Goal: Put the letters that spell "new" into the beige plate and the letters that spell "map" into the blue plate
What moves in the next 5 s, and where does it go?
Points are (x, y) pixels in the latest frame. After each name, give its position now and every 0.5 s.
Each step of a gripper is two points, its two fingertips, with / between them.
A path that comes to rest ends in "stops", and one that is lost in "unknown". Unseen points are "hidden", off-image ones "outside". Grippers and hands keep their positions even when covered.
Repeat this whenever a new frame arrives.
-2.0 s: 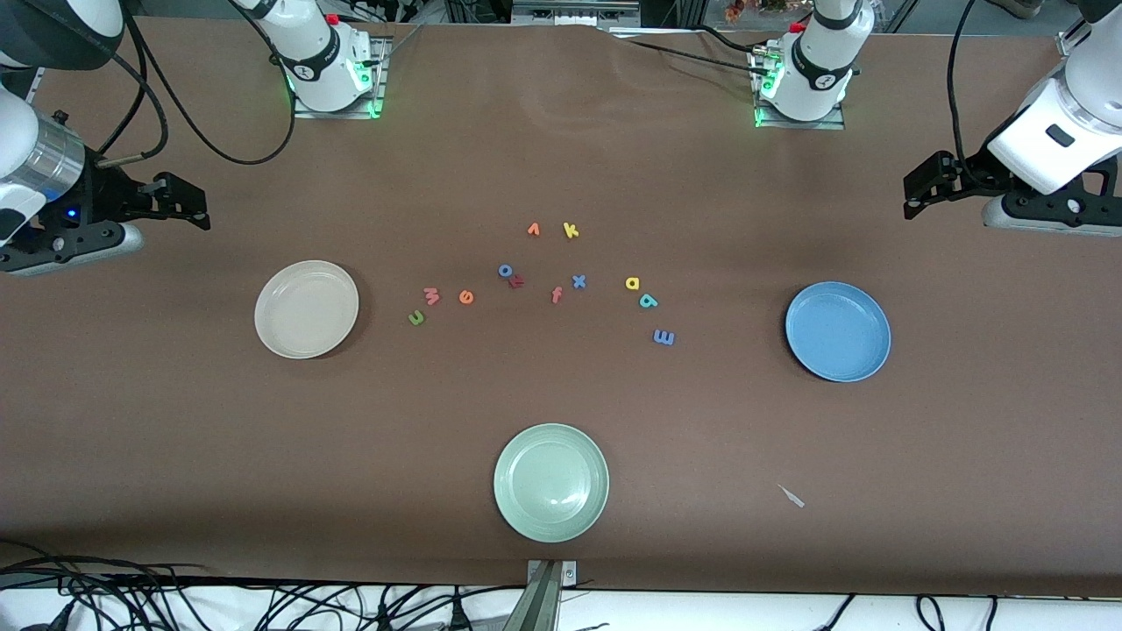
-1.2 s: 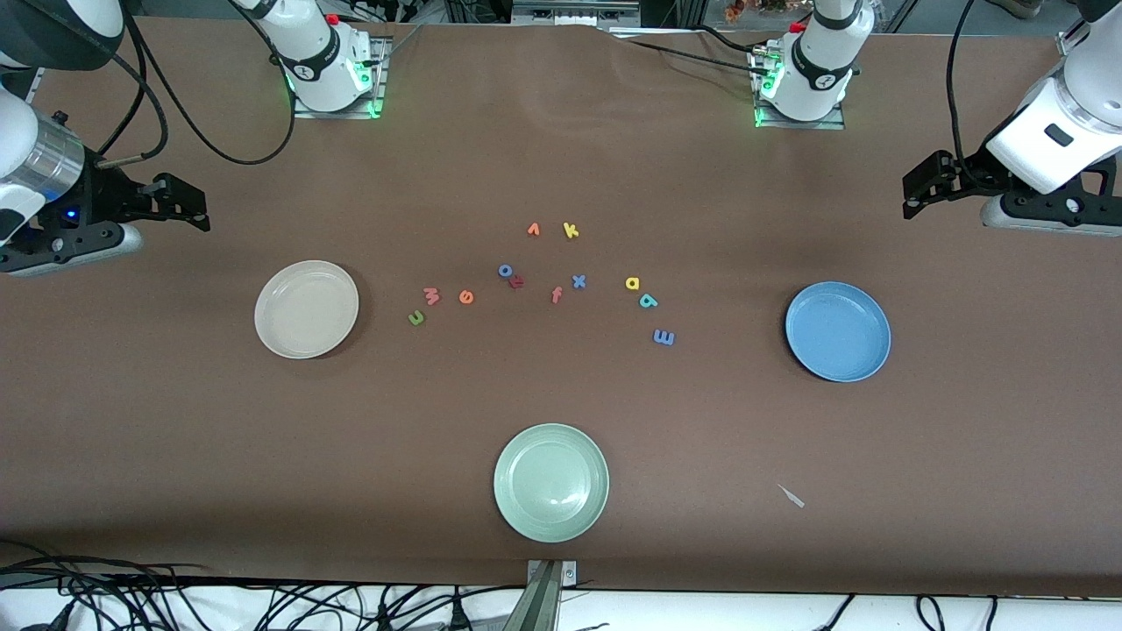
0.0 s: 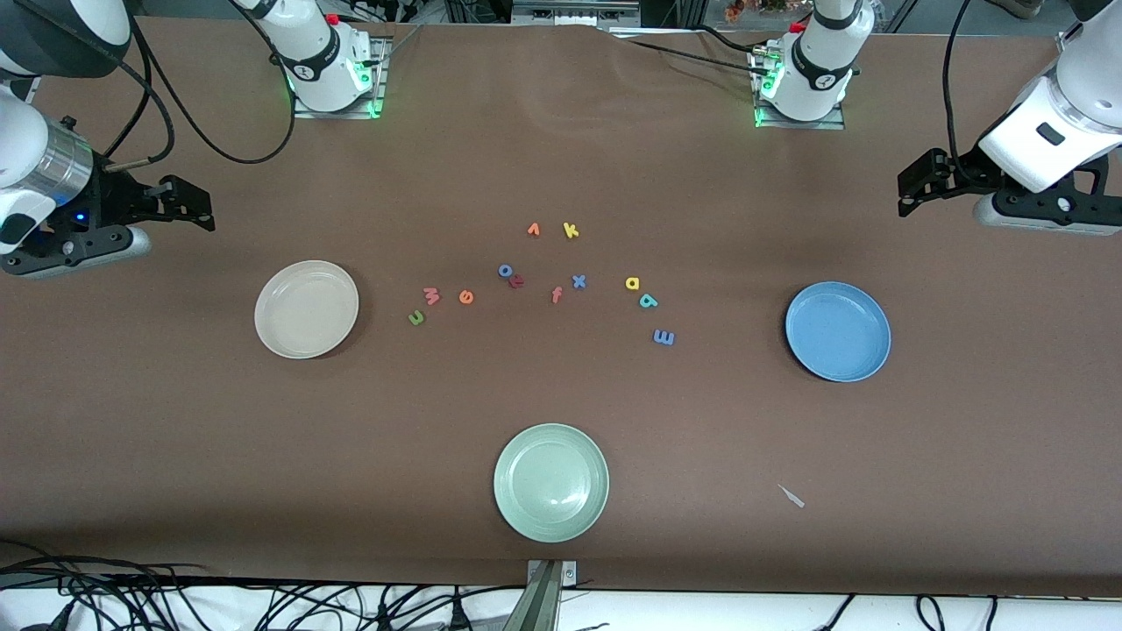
robot's left gripper: (902, 210)/(974, 217) (902, 209)/(974, 216) (902, 209)/(974, 216) (902, 209)/(974, 216) (902, 209)/(974, 216) (902, 209)/(974, 216) (902, 209)/(974, 216) (902, 209)/(974, 216) (902, 209)/(974, 216) (902, 209)/(973, 216) (849, 225)/(914, 234)

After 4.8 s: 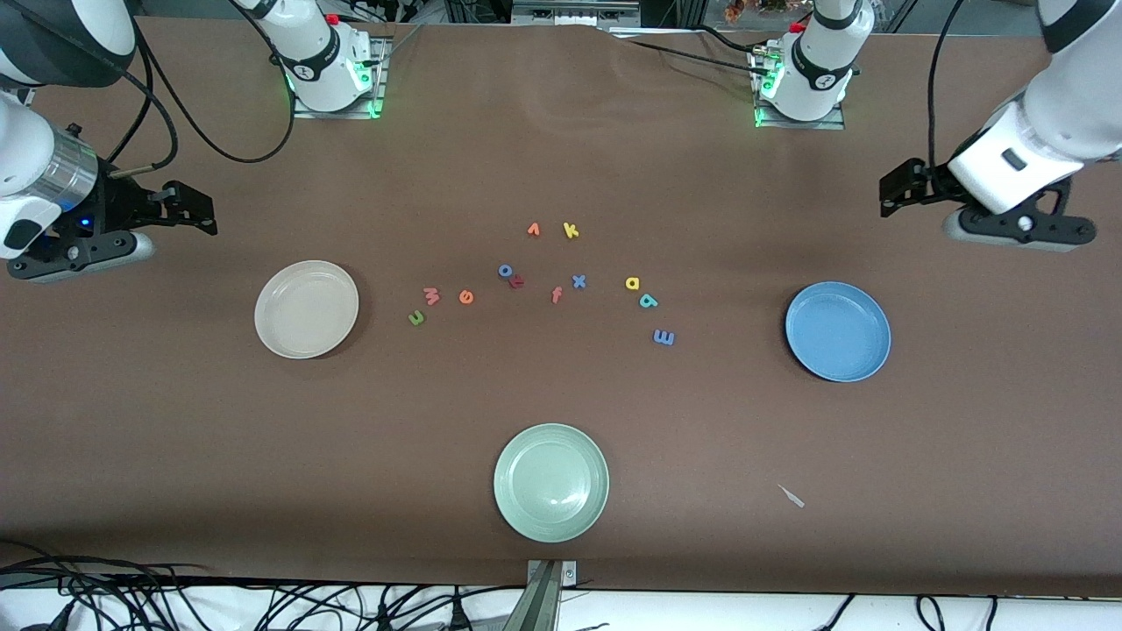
blue letter m: (663, 337) (663, 337) (663, 337) hidden hidden hidden hidden hidden hidden (813, 340) (813, 340)
robot's left gripper: (882, 211)/(951, 219) (773, 263)/(833, 265) (684, 290)/(738, 290) (648, 321)/(695, 330) (646, 324)/(688, 339) (648, 328)/(680, 339) (676, 336)/(695, 342) (801, 339)/(821, 344) (804, 330)/(834, 336) (710, 311)/(758, 314) (646, 303)/(690, 290)
robot's right gripper: (142, 242)/(208, 227) (144, 245)/(210, 230) (228, 274)/(287, 261) (339, 283)/(390, 274) (371, 301)/(419, 292) (384, 310)/(430, 301) (385, 316)/(428, 306) (389, 321)/(428, 312) (391, 323)/(425, 314) stops

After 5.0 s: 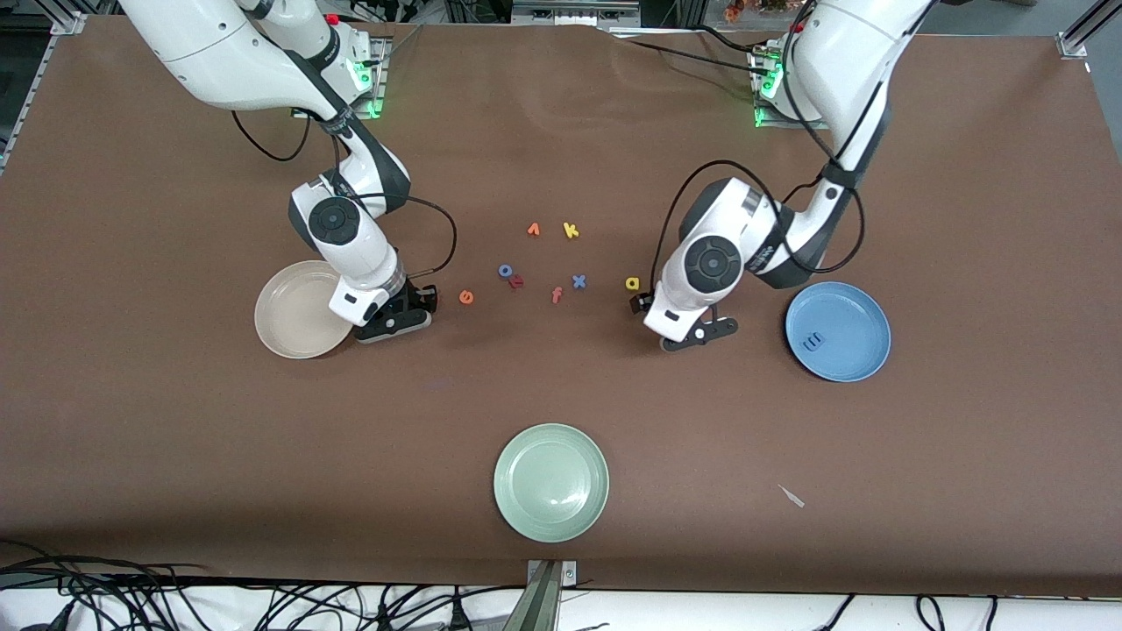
robot's left gripper: (644, 303)/(687, 290) (626, 301)/(662, 287) (636, 299)/(654, 292) (651, 302)/(663, 298) (737, 310)/(752, 309) (815, 311)/(829, 313) (811, 308)/(836, 312) (713, 286)/(760, 294) (623, 269)/(667, 279) (615, 272)/(654, 281) (626, 280)/(642, 284)
robot's right gripper: (399, 324)/(420, 318) (404, 324)/(416, 320) (383, 331)/(397, 327) (306, 329)/(320, 323) (278, 306)/(296, 299) (321, 304)/(356, 294) (398, 283)/(433, 276) (411, 295)/(445, 286) (414, 297)/(446, 288) (415, 299)/(441, 292) (412, 305)/(425, 301)

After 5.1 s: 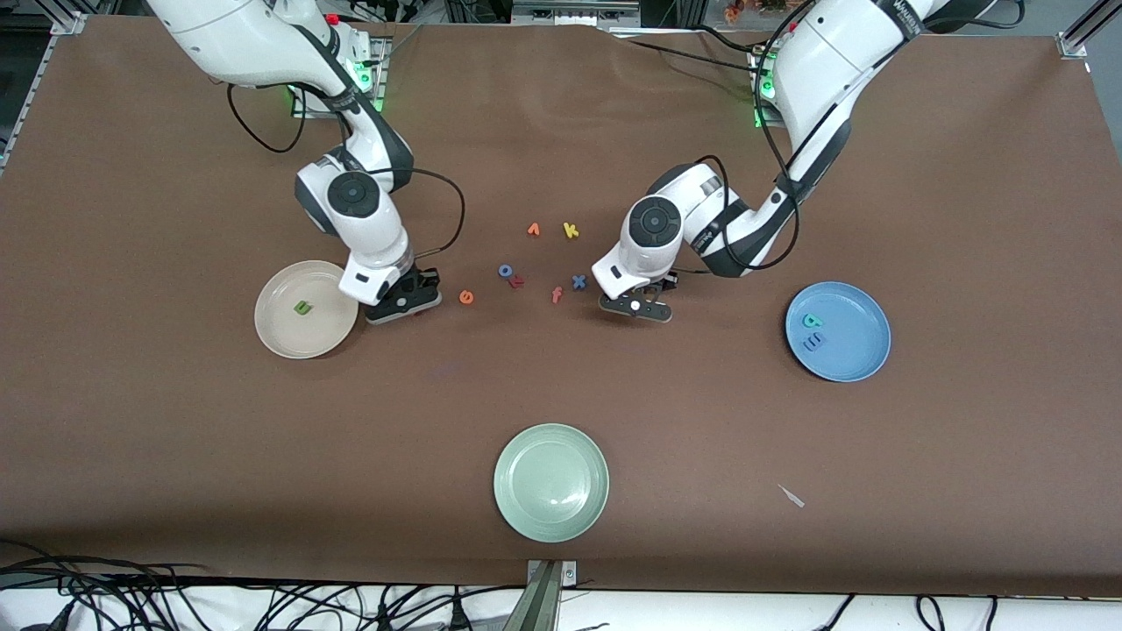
robot's left gripper: (631, 283)/(644, 285) (728, 314)/(742, 319) (838, 326)/(854, 331) (817, 308)/(864, 326) (840, 279)/(903, 298) (910, 255)/(982, 266) (916, 238)/(989, 244) (905, 233)/(975, 240) (910, 232)/(981, 238) (924, 233)/(994, 238) (921, 230)/(992, 235)
robot's right gripper: (400, 309)/(413, 305) (315, 313)/(329, 307) (289, 299)/(318, 288) (342, 291)/(378, 280) (415, 284)/(451, 277) (439, 293)/(474, 288) (448, 297)/(473, 293) (446, 304)/(459, 302) (364, 312)/(378, 307) (305, 280)/(321, 275) (293, 281)/(337, 269)

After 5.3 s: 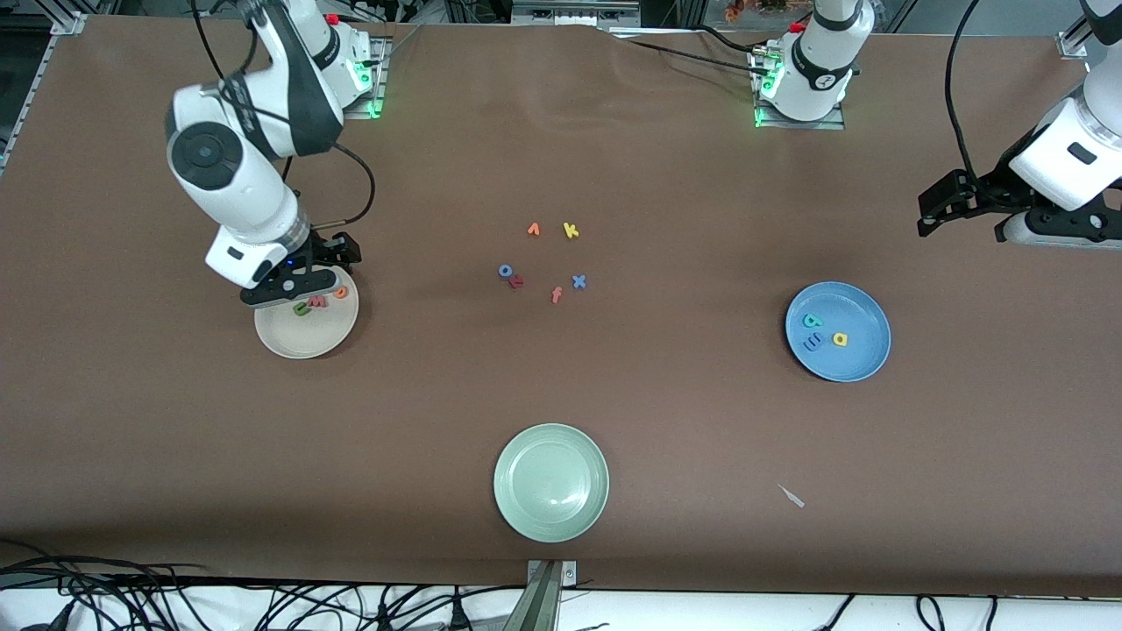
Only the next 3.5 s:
robot's right gripper: (288, 279)/(342, 268) (242, 261)/(307, 251) (194, 256)/(262, 247) (160, 225)/(231, 218) (175, 230)/(242, 226) (168, 233)/(234, 235) (150, 235)/(216, 240) (150, 236)/(215, 240)

